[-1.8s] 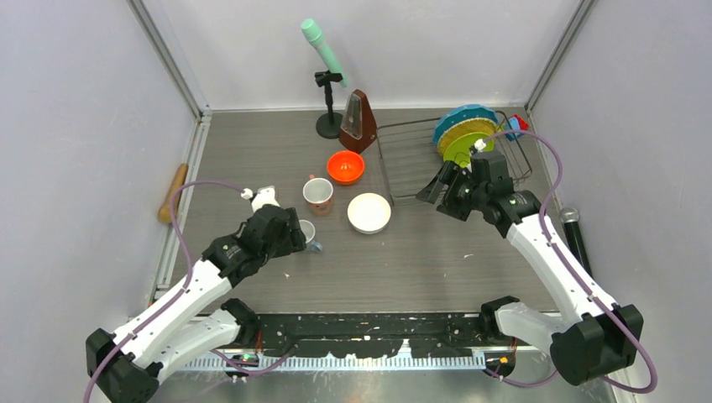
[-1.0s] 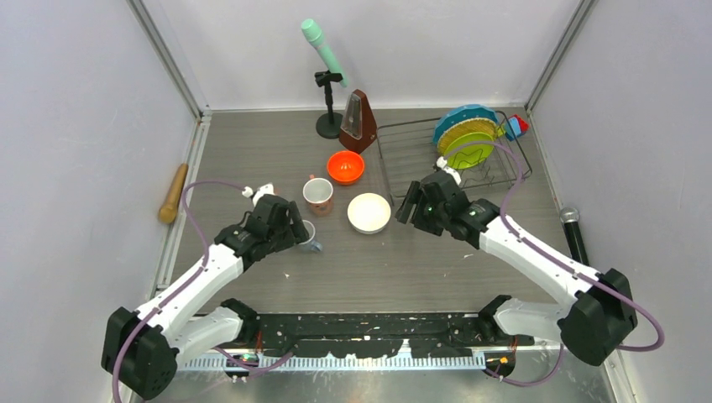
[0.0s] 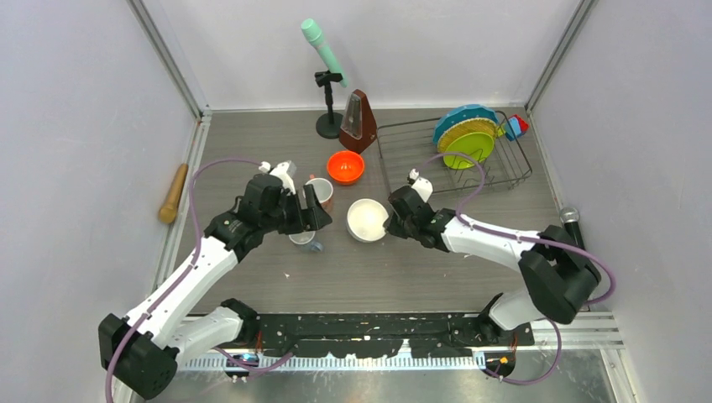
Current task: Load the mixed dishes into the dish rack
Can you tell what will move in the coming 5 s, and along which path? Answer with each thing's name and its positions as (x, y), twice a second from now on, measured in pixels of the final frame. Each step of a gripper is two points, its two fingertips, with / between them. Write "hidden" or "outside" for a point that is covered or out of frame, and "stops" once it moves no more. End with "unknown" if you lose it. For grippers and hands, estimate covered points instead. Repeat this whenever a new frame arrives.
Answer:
white bowl: (367, 220) (354, 211) (358, 201) (355, 201) (356, 202) (357, 202) (366, 195) (358, 196) (353, 190) (357, 180) (362, 175)
robot's left gripper: (307, 222)/(330, 218) (325, 210)/(349, 205) (329, 206)/(349, 200) (333, 206)/(349, 200) (334, 206)/(351, 200) (327, 202)/(345, 199) (338, 195)/(348, 196) (342, 195)/(343, 195) (332, 190)/(333, 190) (346, 179)/(347, 178) (349, 174)/(350, 174)
robot's right gripper: (387, 225)/(387, 225) (372, 211)/(372, 211) (372, 204)/(372, 204) (370, 203)/(370, 203) (371, 202)/(371, 202) (374, 201)/(374, 201) (390, 196)/(390, 196) (384, 196)/(389, 196) (372, 180)/(399, 181) (373, 175)/(390, 179) (374, 176)/(391, 182)

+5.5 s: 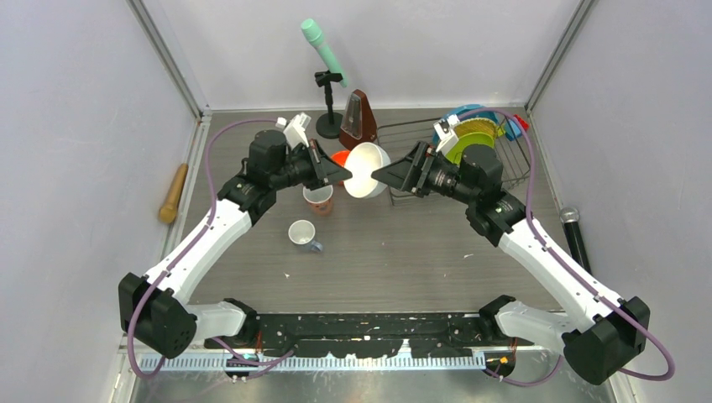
white bowl: (367, 170) (373, 172) (400, 150) hidden hidden hidden hidden (403, 157) (396, 153) (382, 151) (378, 153)
robot's left gripper: (351, 174)/(351, 174) (346, 173)/(356, 169) (338, 177)/(353, 173) (329, 180)/(345, 179) (325, 182)/(342, 181) (324, 185)/(341, 184) (324, 186)/(341, 185) (325, 187)/(342, 186) (329, 185)/(350, 182) (349, 156)/(370, 151) (359, 154)/(360, 154)
robot's right gripper: (374, 174)/(387, 178) (377, 174)/(392, 180) (396, 153)/(419, 159) (401, 147)/(428, 139) (404, 153)/(419, 131) (405, 145)/(417, 123) (415, 133)/(416, 132) (415, 140)/(416, 138) (427, 109)/(429, 108) (403, 128)/(405, 127) (398, 140)/(401, 139)

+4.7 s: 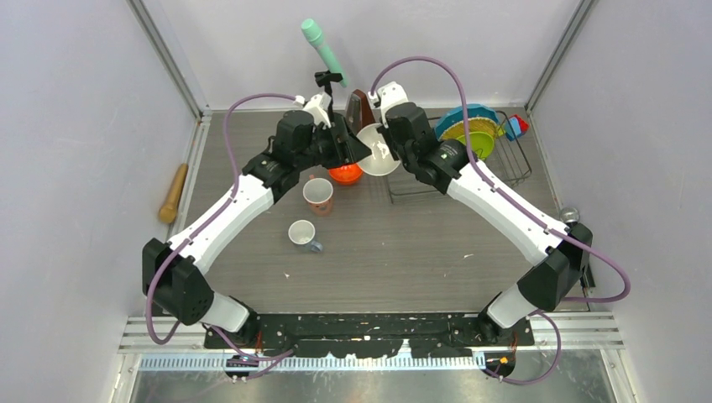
white bowl: (378, 150) (375, 153) (368, 153) (364, 149) (365, 148) (366, 146) (368, 145) (372, 142) (398, 131) (422, 129) (417, 151)
robot's left gripper: (354, 154)/(370, 150) (358, 159)/(359, 159) (346, 156)/(347, 156) (345, 152)/(346, 151) (348, 153)/(348, 153) (350, 153)/(350, 152) (352, 151)/(353, 150) (355, 150)/(356, 149) (364, 138)/(376, 129) (355, 142)/(372, 133) (347, 146)/(364, 139)
robot's right gripper: (399, 135)/(402, 134) (387, 142)/(402, 136) (389, 132)/(418, 133) (382, 133)/(403, 137) (382, 139)/(402, 141) (377, 141)/(395, 143) (374, 145)/(390, 148) (374, 143)/(388, 147) (403, 127)/(420, 138) (410, 124)/(436, 125) (406, 155)/(429, 142)

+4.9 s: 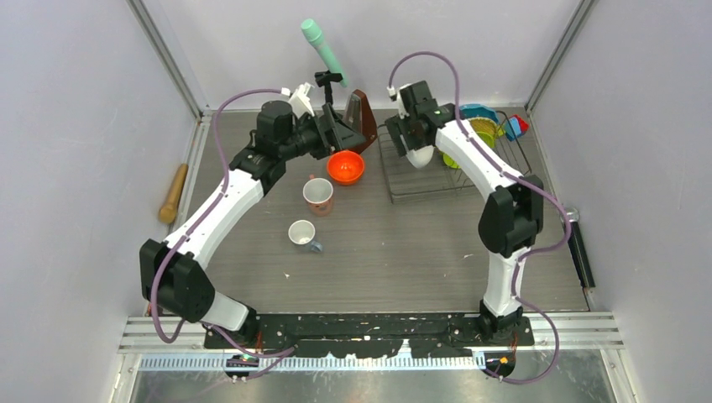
orange bowl: (346, 167) (346, 167) (346, 167) (346, 167) (346, 167) (346, 167) (346, 167) (346, 167) (346, 167) (346, 167) (350, 151)
robot's left gripper: (348, 145)/(365, 138) (345, 153)/(361, 141) (330, 155)/(342, 139) (338, 158)/(339, 139) (336, 165)/(339, 150) (333, 176)/(345, 164) (322, 180)/(344, 172) (298, 182)/(325, 173) (310, 149)/(329, 144) (325, 164)/(332, 162) (321, 158)/(322, 158)
robot's right gripper: (403, 150)/(427, 138) (406, 156)/(426, 140) (399, 159)/(423, 142) (392, 162)/(418, 146) (386, 149)/(415, 136) (388, 151)/(419, 139) (384, 150)/(415, 142) (394, 159)/(427, 159) (400, 166)/(432, 165) (401, 165)/(434, 163) (398, 170)/(430, 168)

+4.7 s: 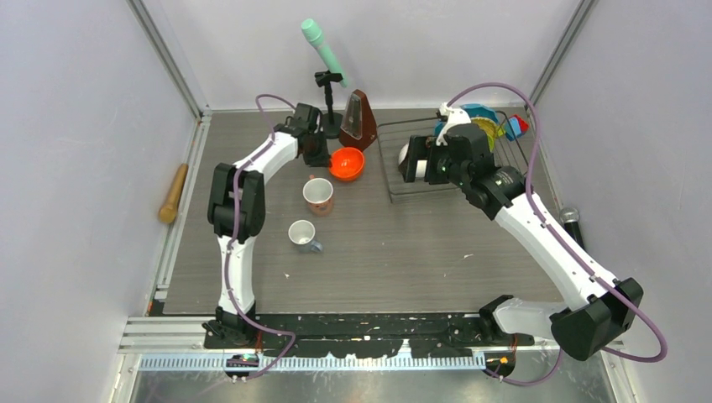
orange bowl: (347, 164) (352, 141) (358, 120) (362, 123) (367, 127) (370, 132) (370, 136) (369, 138) (388, 136) (416, 145) (423, 165)
robot's left gripper: (329, 164)/(330, 164) (321, 138)/(321, 138) (343, 131)/(343, 130) (353, 132)/(354, 131) (353, 133)/(354, 132) (356, 142)/(356, 141) (358, 147)/(358, 146) (356, 146)/(356, 146) (352, 152)/(361, 143) (326, 158)/(348, 145) (288, 174)/(316, 162)
robot's right gripper: (401, 167)/(433, 166) (389, 170)/(419, 169) (365, 148)/(385, 152) (363, 139)/(383, 144) (363, 136)/(383, 140) (369, 130)/(383, 133) (367, 134)/(386, 139) (367, 137)/(386, 143) (376, 140)/(395, 146) (410, 131)/(437, 132) (409, 158)/(433, 152)

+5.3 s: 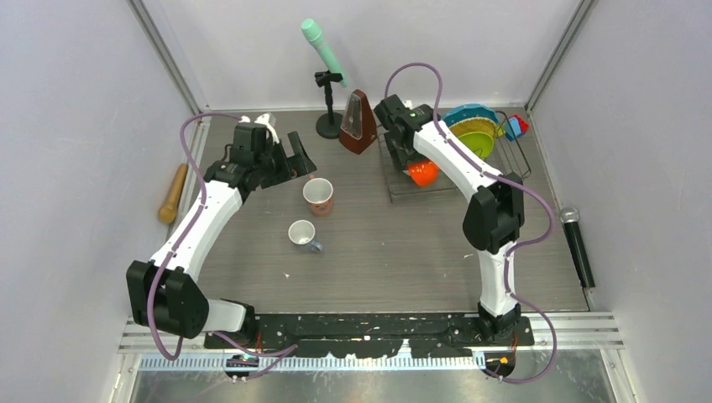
orange bowl: (423, 171) (416, 178) (410, 180) (404, 185) stops
pink floral mug: (318, 196) (318, 196) (318, 196) (318, 196) (318, 196) (321, 197) (323, 200) (328, 186) (338, 160) (347, 141) (352, 131)
robot's left gripper: (286, 177)/(315, 167) (286, 178)/(315, 169) (290, 182)/(318, 173) (291, 184)/(318, 175) (293, 194)/(317, 186) (299, 199)/(316, 193) (309, 202)/(310, 202) (310, 186)/(311, 186) (318, 164)/(319, 163) (327, 147)/(327, 146) (332, 140)/(332, 139)
robot's right gripper: (409, 167)/(432, 159) (402, 180)/(427, 169) (392, 184)/(421, 174) (385, 177)/(416, 172) (384, 156)/(415, 153) (384, 166)/(413, 163) (379, 166)/(407, 164) (381, 169)/(409, 167) (372, 168)/(395, 168) (374, 162)/(394, 159) (376, 162)/(395, 158)

